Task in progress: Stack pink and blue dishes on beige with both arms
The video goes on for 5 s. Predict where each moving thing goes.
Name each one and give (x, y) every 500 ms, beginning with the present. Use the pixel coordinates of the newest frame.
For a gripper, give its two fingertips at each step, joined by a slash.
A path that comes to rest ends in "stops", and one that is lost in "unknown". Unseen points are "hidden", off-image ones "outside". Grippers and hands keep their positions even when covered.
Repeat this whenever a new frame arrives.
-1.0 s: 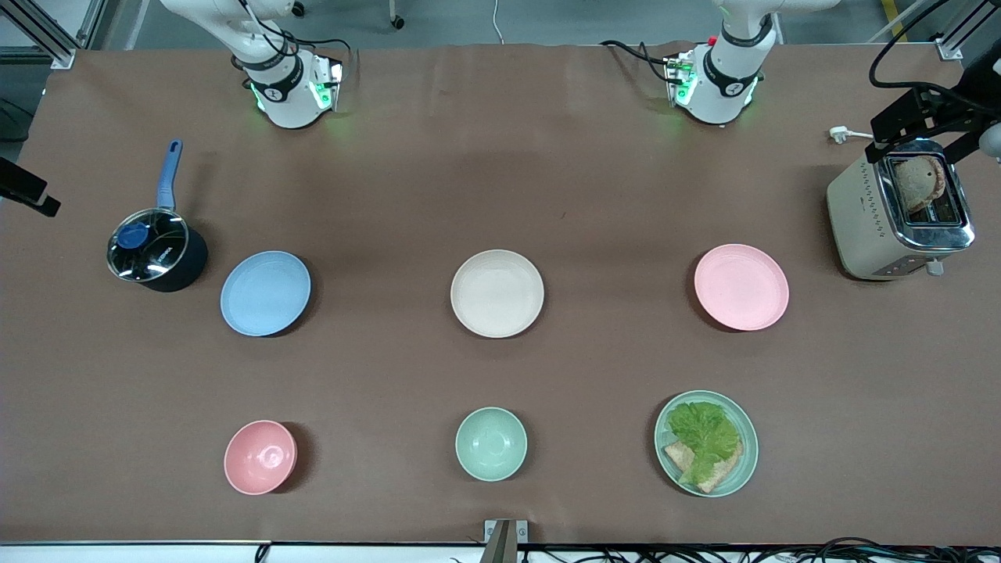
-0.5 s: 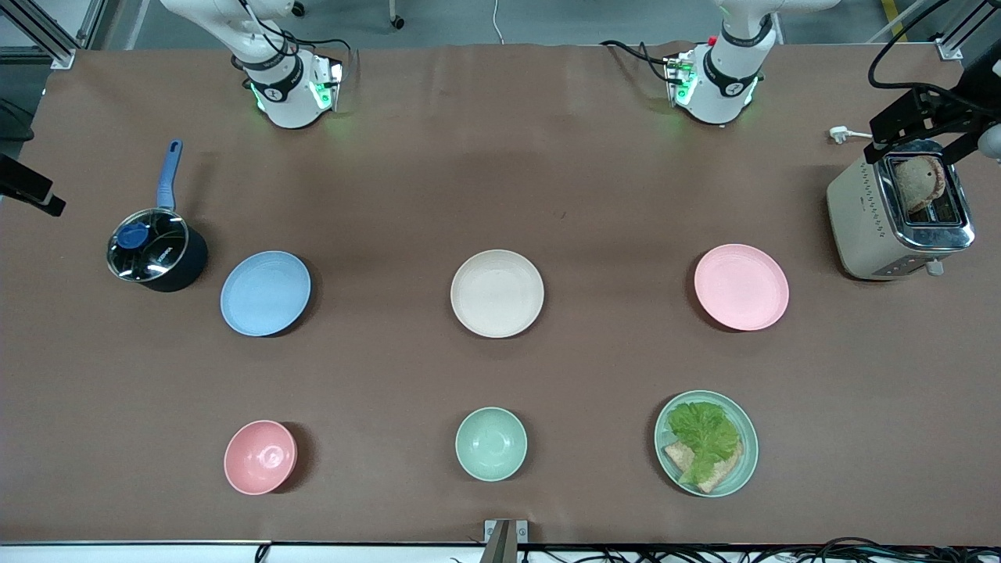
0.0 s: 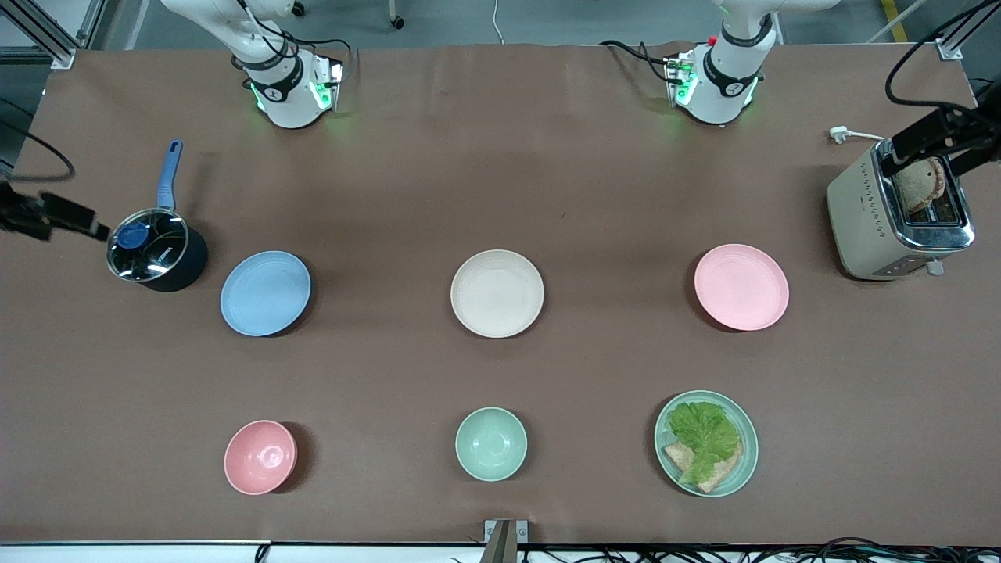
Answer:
blue plate: (266, 292) (266, 292) (266, 292) (265, 293) (262, 293) (255, 294) (244, 296) (232, 297) (281, 300) (353, 305) (406, 297)
pink plate: (741, 286) (741, 286) (741, 286) (740, 286) (735, 287) (715, 291) (669, 299) (623, 307) (566, 301) (505, 289) (499, 289)
robot's left gripper: (886, 171)/(949, 170) (864, 243)/(917, 246) (793, 289)/(834, 293) (765, 304)/(794, 307) (757, 299)/(780, 301) (759, 298)/(777, 301) (764, 303)/(766, 303) (681, 307)/(683, 307) (586, 298)/(588, 298) (534, 271)/(537, 270) (528, 273)/(542, 269)
robot's right gripper: (52, 235)/(105, 235) (153, 301)/(190, 293) (198, 311)/(225, 303) (215, 306)/(230, 301) (229, 301)/(230, 301) (201, 302)/(202, 301) (154, 302)/(156, 302) (164, 297)/(165, 297) (225, 301)/(226, 301) (301, 306)/(303, 306) (354, 299)/(355, 299)

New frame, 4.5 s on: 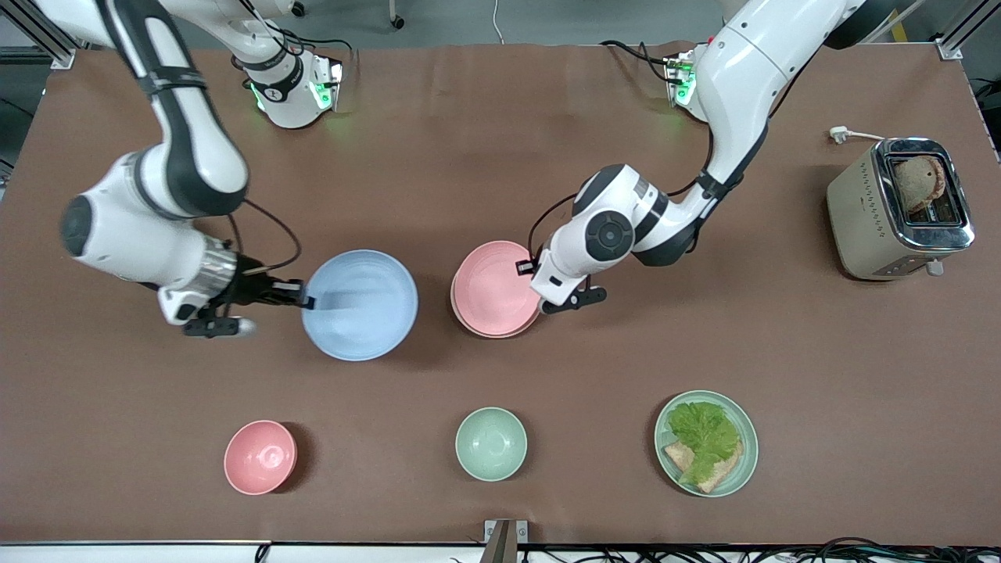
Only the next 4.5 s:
blue plate: (360, 305) (410, 296) (461, 287) (485, 288) stops
robot's left gripper: (534, 268)/(537, 267) (527, 275)/(543, 270) (565, 298)/(606, 287) (671, 292)/(720, 284) (776, 254)/(833, 246) (868, 161)/(933, 160) (899, 129)/(972, 128) (893, 151)/(967, 150) (885, 151)/(958, 148) (884, 152)/(957, 148)
robot's right gripper: (309, 305)/(310, 305) (358, 299)/(360, 299) (417, 283)/(419, 283) (445, 284)/(447, 284) (437, 286)/(457, 286) (338, 281)/(380, 279) (140, 243)/(192, 249) (15, 197)/(77, 203) outside/(62, 199) outside/(64, 200)

